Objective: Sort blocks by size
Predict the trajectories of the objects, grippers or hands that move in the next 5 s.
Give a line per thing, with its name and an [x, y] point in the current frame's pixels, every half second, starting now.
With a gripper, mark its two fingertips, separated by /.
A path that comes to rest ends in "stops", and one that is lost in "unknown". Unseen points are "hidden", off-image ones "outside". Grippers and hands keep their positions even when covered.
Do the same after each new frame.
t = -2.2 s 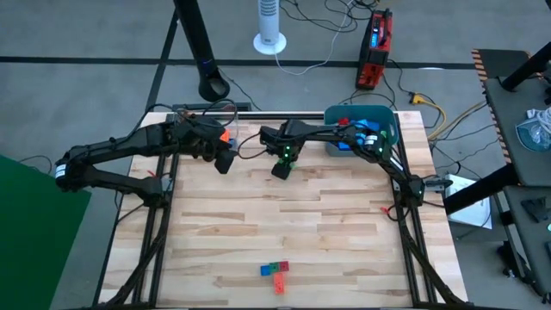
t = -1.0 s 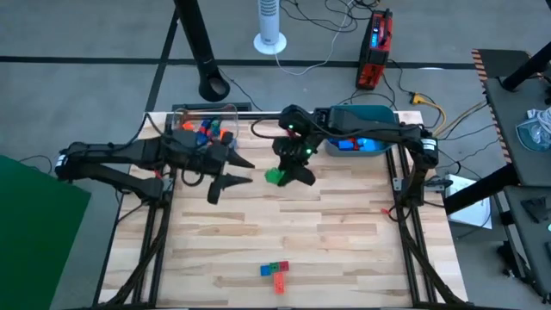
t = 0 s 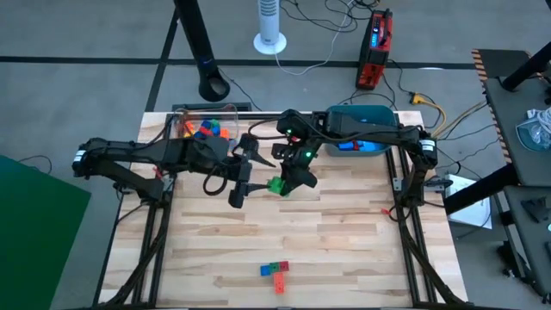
large bright green block: [276, 185] [275, 185] [275, 185] [258, 178] [238, 168] hidden hidden [189, 139] stops
left gripper: [271, 186]/[276, 167] [275, 193]/[280, 175] [277, 193]/[279, 176] [260, 184]/[262, 170] [239, 173]/[241, 162] [217, 159]/[218, 150] [193, 143]/[195, 134] [189, 144]/[192, 133] [205, 152]/[205, 141] [225, 160]/[222, 151] [244, 169]/[239, 161]
right gripper: [282, 195]/[281, 180] [282, 195]/[281, 180] [281, 195]/[280, 179] [280, 186]/[279, 172] [279, 174]/[278, 162] [276, 166]/[277, 155] [274, 159]/[275, 149] [267, 149]/[273, 139] [273, 146]/[277, 135] [282, 143]/[284, 133] [292, 141]/[290, 131]

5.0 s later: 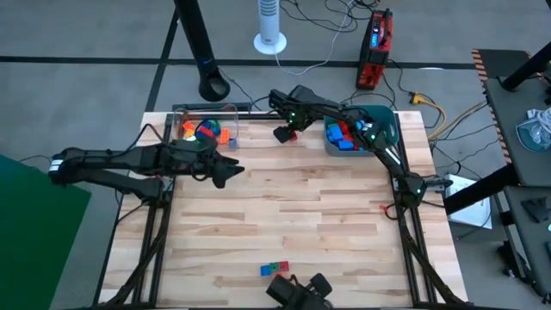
red rectangular block: [292, 136] [285, 150] [277, 163] [269, 188] [270, 191] [269, 191] [264, 187] [261, 184] [257, 178] [230, 141] hidden
left gripper: [244, 169]/[239, 161] [247, 173]/[244, 162] [250, 178]/[249, 163] [261, 187]/[264, 170] [261, 198]/[268, 180] [263, 202]/[269, 184] [265, 196]/[269, 178] [266, 192]/[269, 175] [260, 184]/[262, 172] [231, 146]/[232, 137] [209, 138]/[213, 131]
right gripper: [292, 141]/[290, 131] [288, 156]/[286, 145] [283, 171]/[282, 160] [278, 197]/[277, 185] [280, 199]/[278, 187] [279, 199]/[277, 187] [275, 195]/[273, 183] [271, 193]/[270, 180] [269, 185]/[266, 174] [267, 161]/[266, 152] [267, 156]/[267, 146]

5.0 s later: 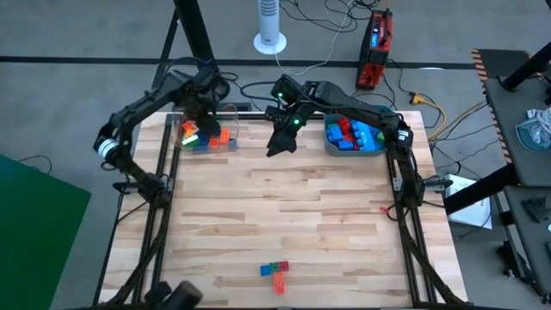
large bright green block: [189, 139] [189, 139] [189, 139] [189, 140] [189, 140] [191, 140] [201, 129] [245, 107] [276, 127] [289, 140] [293, 143]
left gripper: [209, 138]/[213, 131] [208, 137]/[214, 131] [201, 138]/[211, 133] [194, 140]/[206, 135] [189, 143]/[201, 136] [190, 144]/[197, 136] [199, 133]/[205, 125] [241, 112]/[245, 102] [271, 131]/[275, 120] [283, 144]/[288, 132] [287, 147]/[292, 135]
right gripper: [267, 156]/[267, 146] [268, 158]/[268, 148] [271, 164]/[271, 155] [273, 168]/[273, 158] [271, 167]/[271, 158] [270, 167]/[270, 158] [270, 167]/[270, 158] [292, 145]/[296, 134] [297, 144]/[298, 127] [294, 153]/[295, 132] [293, 153]/[293, 133]

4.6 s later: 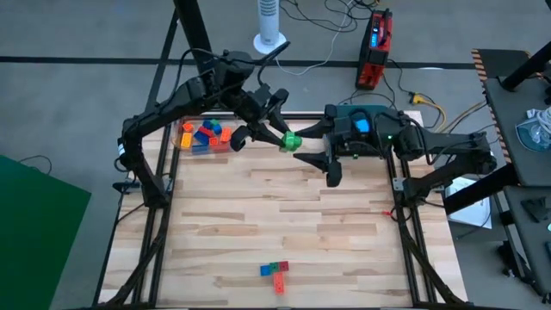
large bright green block: [291, 141] [294, 143] [297, 143] [300, 142] [301, 141] [309, 132] [333, 127] [353, 134] hidden hidden [349, 138]
left gripper: [285, 146]/[290, 133] [287, 147]/[293, 135] [290, 148]/[295, 135] [294, 147]/[298, 134] [295, 145]/[300, 133] [294, 131]/[298, 120] [287, 113]/[289, 106] [269, 126]/[271, 119] [251, 159]/[252, 150] [243, 202]/[242, 193] [251, 234]/[248, 226]
right gripper: [293, 155]/[294, 133] [293, 153]/[293, 133] [293, 151]/[292, 132] [293, 150]/[293, 130] [292, 148]/[294, 130] [301, 139]/[303, 124] [328, 132]/[330, 119] [340, 139]/[342, 129] [326, 152]/[330, 142] [318, 181]/[325, 171] [315, 214]/[323, 206]

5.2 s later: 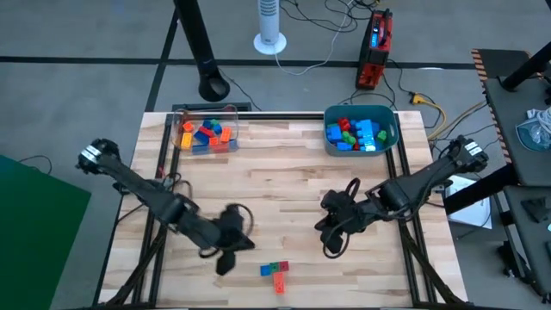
small blue block: [265, 270] hidden hidden hidden hidden [251, 266] hidden hidden hidden [223, 139] [223, 139]
left gripper: [255, 247]/[251, 239] [257, 257]/[256, 248] [260, 266]/[261, 256] [263, 276]/[267, 264] [257, 273]/[261, 263] [251, 271]/[256, 261] [234, 210]/[239, 201] [220, 152]/[224, 144] [225, 165]/[231, 158] [230, 178]/[237, 171] [237, 200]/[243, 195]
right gripper: [314, 227]/[322, 220] [313, 226]/[321, 218] [313, 224]/[320, 217] [312, 223]/[319, 215] [311, 218]/[318, 210] [310, 212]/[317, 205] [307, 196]/[313, 188] [303, 184]/[310, 176] [301, 201]/[308, 192] [299, 217]/[307, 209] [292, 248]/[299, 239]

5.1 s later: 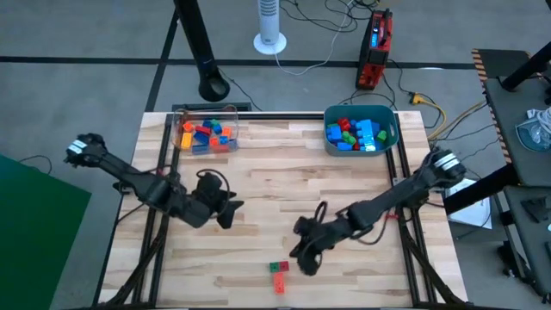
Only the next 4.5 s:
small dark red block: [284, 266] [281, 267] [280, 267] [279, 267] [279, 267] [279, 266] [278, 263] [278, 263] [277, 263] [275, 248]
right gripper: [290, 256]/[296, 246] [286, 267]/[286, 256] [284, 271]/[282, 260] [284, 271]/[281, 260] [283, 270]/[279, 259] [282, 269]/[278, 259] [281, 268]/[276, 257] [279, 267]/[276, 257] [279, 267]/[275, 257] [277, 252]/[273, 243]

